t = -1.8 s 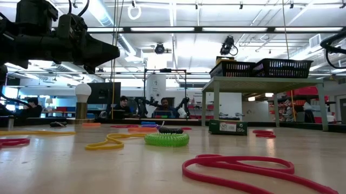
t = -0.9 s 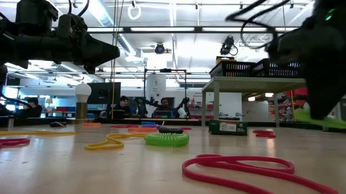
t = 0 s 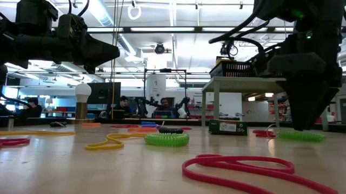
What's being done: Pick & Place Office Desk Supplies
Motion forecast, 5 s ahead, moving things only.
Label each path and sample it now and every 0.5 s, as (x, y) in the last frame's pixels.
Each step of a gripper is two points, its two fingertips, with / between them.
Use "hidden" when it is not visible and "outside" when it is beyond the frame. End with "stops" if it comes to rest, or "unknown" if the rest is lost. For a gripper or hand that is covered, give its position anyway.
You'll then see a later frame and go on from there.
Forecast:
green spiral keychain band: (300, 136) (300, 136) (300, 136) (291, 136) (291, 136) (293, 136) (283, 113) (266, 74) (249, 35) (255, 49) hidden
robot's right gripper: (296, 130)/(304, 129) (289, 130)/(298, 132) (300, 136)/(306, 137) (283, 128)/(283, 128) (269, 96)/(270, 97) (287, 145)/(284, 144) (256, 85)/(256, 85) (234, 33)/(234, 33) (247, 34)/(247, 34) (253, 48)/(253, 48) (264, 59)/(265, 59)

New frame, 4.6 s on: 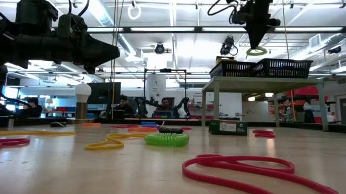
robot's left gripper: (120, 54)/(118, 49) (120, 54)/(118, 49) (120, 54)/(118, 49) (120, 51)/(118, 46) (122, 44)/(119, 38) (150, 43)/(150, 36) (157, 64)/(157, 62) (78, 97)/(76, 94) (20, 129)/outside outside outside
robot's right gripper: (254, 49)/(254, 50) (272, 62)/(273, 62) (282, 62)/(286, 60) (264, 44)/(265, 44) (250, 44)/(250, 44) (246, 39)/(246, 39) (246, 40)/(246, 41) (242, 42)/(242, 42) (239, 45)/(239, 45) stops

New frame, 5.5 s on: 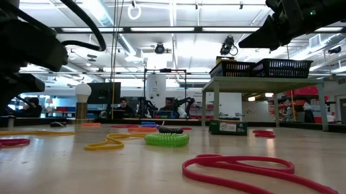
red rubber band: (11, 142) (48, 122) (137, 78) (176, 59) (184, 48) (185, 52) (214, 30) (254, 36) hidden hidden hidden
robot's left gripper: outside (33, 105)/(32, 105) (148, 66)/(148, 66) (176, 53)/(176, 53) (187, 42)/(187, 42) (180, 44)/(180, 41) (144, 56)/(144, 52) (143, 57)/(143, 57) stops
robot's right gripper: (239, 45)/(239, 45) (238, 44)/(238, 44) (235, 40)/(235, 41) (211, 53)/(212, 60) (180, 49)/(184, 59) (183, 53)/(183, 54) (216, 27)/(216, 27) (254, 29)/(254, 29) (262, 63)/(262, 63) (260, 70)/(265, 67) (257, 55)/(264, 54)

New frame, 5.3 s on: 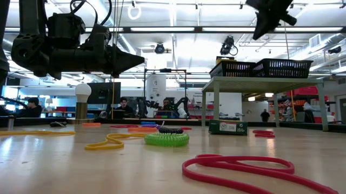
yellow Crayola crayon box: hidden hidden hidden hidden hidden hidden hidden (329, 132) (315, 131) (314, 131) (314, 123)
robot's right gripper: (253, 39)/(254, 40) (254, 39)/(254, 39) outside outside outside outside outside (331, 125)/(331, 124) outside/(337, 104) outside/(342, 129) (336, 122)/(335, 121)

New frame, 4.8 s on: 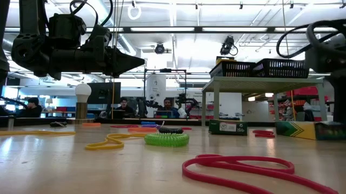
yellow Crayola crayon box: (312, 130) (316, 111) (312, 95) (281, 96) (275, 101) (268, 106) (268, 106) (268, 106) (268, 106) (267, 100) (245, 62)
robot's right gripper: (345, 131)/(337, 124) (328, 101)/(327, 101) (306, 54)/(306, 54) (278, 60)/(278, 60) (263, 68)/(263, 68) (262, 71)/(262, 73) (260, 68)/(262, 75) (248, 45)/(256, 61) (259, 67)/(265, 82) (267, 84)/(269, 90) (244, 34)/(244, 39)

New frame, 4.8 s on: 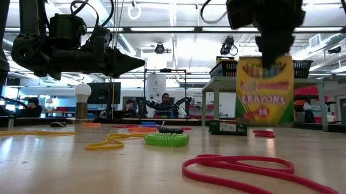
yellow Crayola crayon box: (265, 91) (214, 19) (229, 39) (230, 54) (230, 62) (230, 64) stops
robot's left gripper: (145, 63)/(144, 62) (146, 61)/(146, 61) (146, 61)/(146, 61) (146, 62)/(146, 62) (146, 62)/(146, 62) (146, 62)/(146, 62) (146, 62)/(146, 62) (146, 62)/(146, 62) (146, 62)/(146, 62) (146, 62)/(146, 62) (156, 82)/(156, 82)
robot's right gripper: (263, 68)/(264, 73) (221, 9)/(220, 12) (234, 34)/(233, 34) (234, 47)/(232, 47) (232, 56)/(230, 56) (231, 57)/(228, 57) (231, 57)/(229, 57) (231, 57)/(229, 55) (234, 38)/(233, 36) (243, 33)/(243, 33) (234, 38)/(234, 38)

